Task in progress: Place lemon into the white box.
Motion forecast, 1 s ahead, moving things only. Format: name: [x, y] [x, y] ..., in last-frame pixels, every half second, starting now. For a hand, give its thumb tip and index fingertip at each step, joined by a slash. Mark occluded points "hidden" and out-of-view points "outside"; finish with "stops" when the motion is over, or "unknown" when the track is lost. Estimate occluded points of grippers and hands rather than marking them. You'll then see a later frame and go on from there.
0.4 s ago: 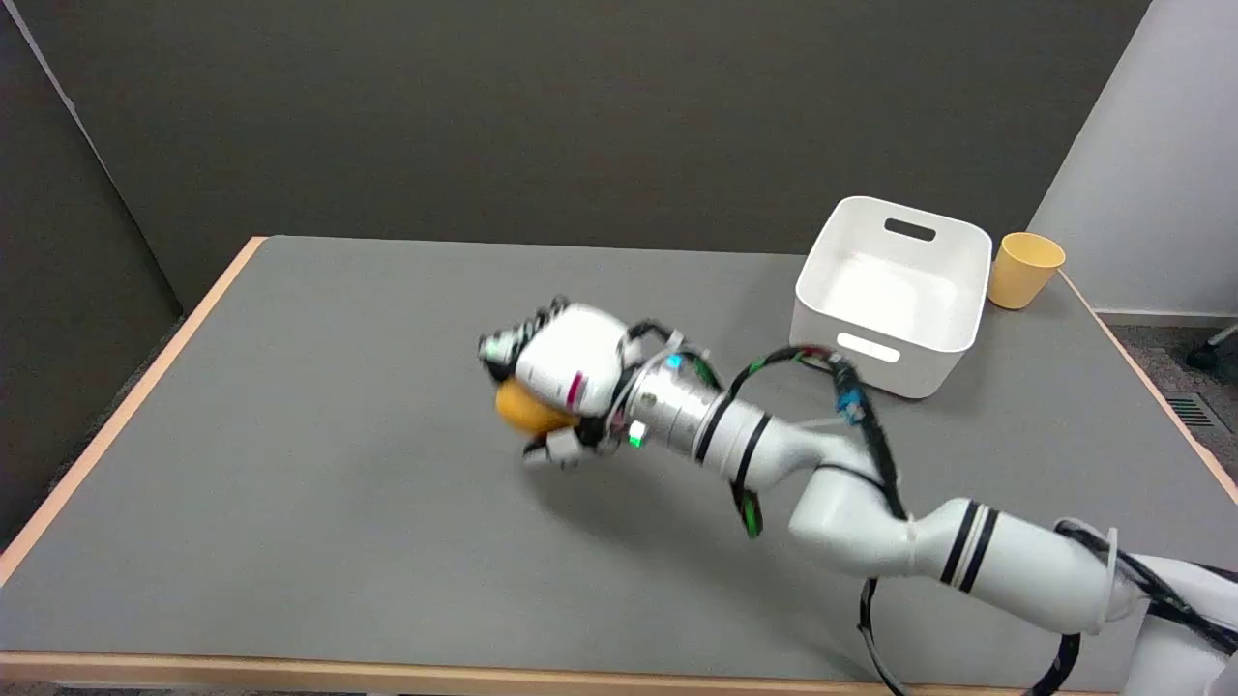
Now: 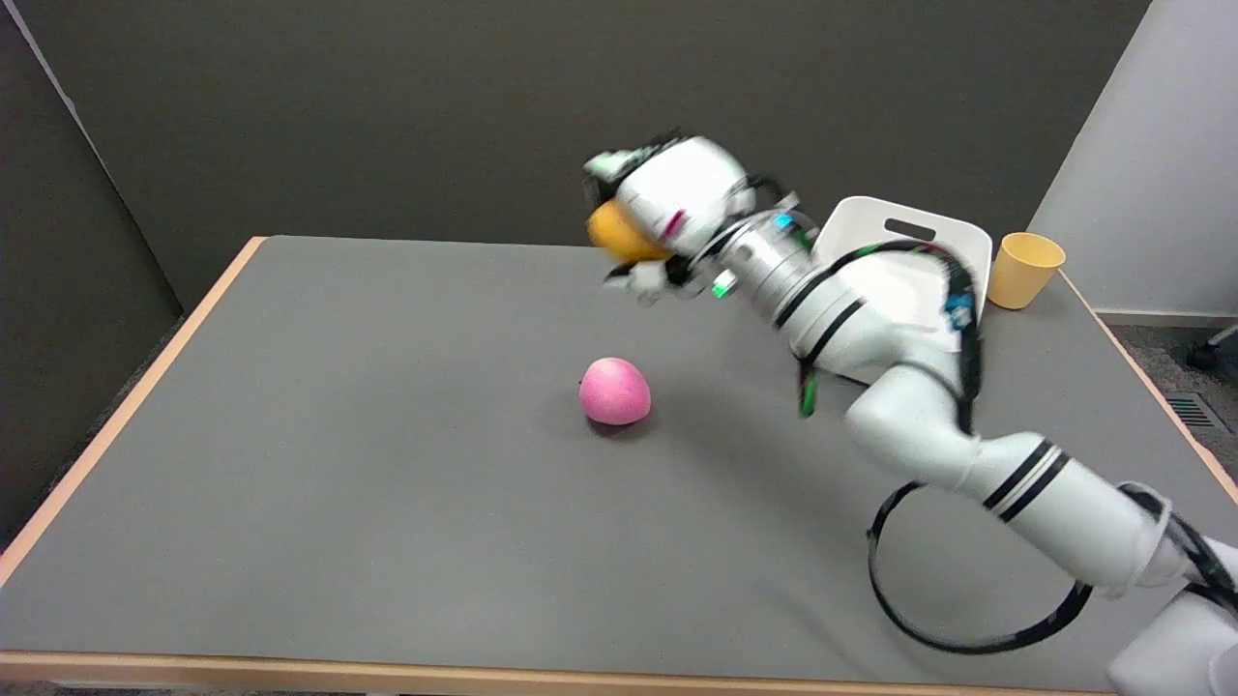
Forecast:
yellow lemon: [627, 228] [818, 191] [927, 220]
white robot hand: [606, 280]/[592, 199] [785, 234]/[805, 160] [901, 251]/[915, 197]

